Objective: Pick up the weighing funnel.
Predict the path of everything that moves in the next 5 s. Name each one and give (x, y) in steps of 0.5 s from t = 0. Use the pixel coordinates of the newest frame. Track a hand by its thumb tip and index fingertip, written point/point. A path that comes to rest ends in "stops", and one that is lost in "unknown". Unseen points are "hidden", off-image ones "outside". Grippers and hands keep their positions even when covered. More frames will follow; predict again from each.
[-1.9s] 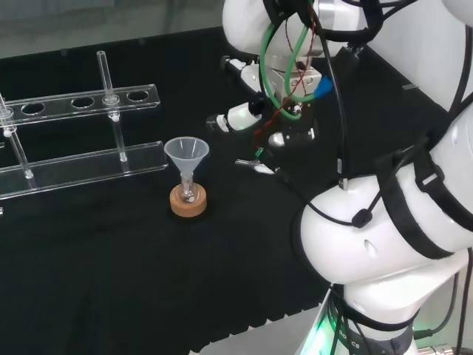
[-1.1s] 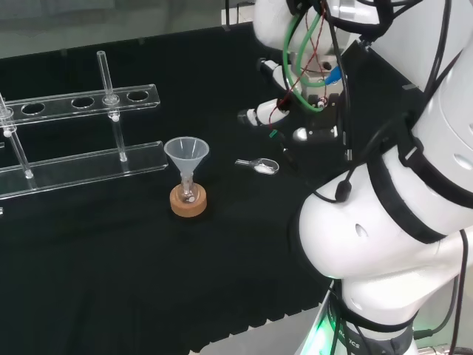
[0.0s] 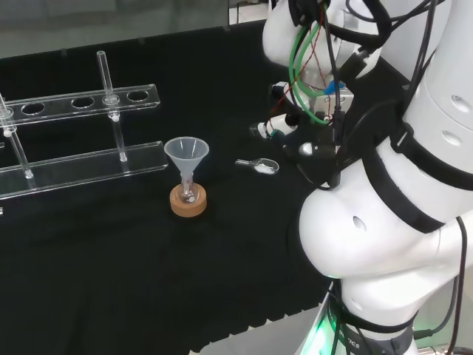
white and black robot hand: (253, 130)/(272, 91) (245, 146)/(262, 108) (243, 152)/(260, 116) (242, 158)/(257, 125) (241, 164)/(256, 133) (242, 168)/(257, 139) (246, 172)/(259, 144) (248, 175)/(260, 147) (251, 178)/(262, 150) (248, 180)/(259, 152) (245, 181)/(257, 154)

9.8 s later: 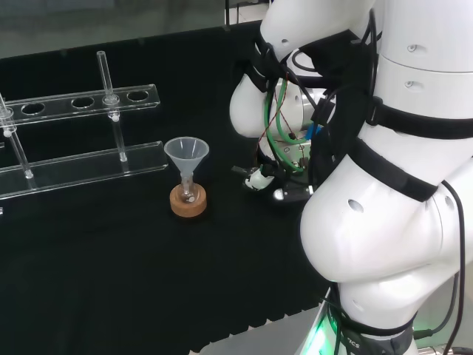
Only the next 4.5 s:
small glass weighing funnel: (254, 174) (252, 173) (250, 172) (250, 172) (251, 170) (252, 168) (250, 163) (247, 155) (246, 146) (248, 140)
white and black robot hand: (245, 183)/(256, 163) (245, 182)/(254, 163) (244, 181)/(253, 163) (245, 180)/(254, 163) (246, 178)/(255, 162) (247, 175)/(255, 159) (246, 171)/(254, 155) (243, 163)/(251, 146) (244, 155)/(252, 138) (246, 148)/(254, 131)

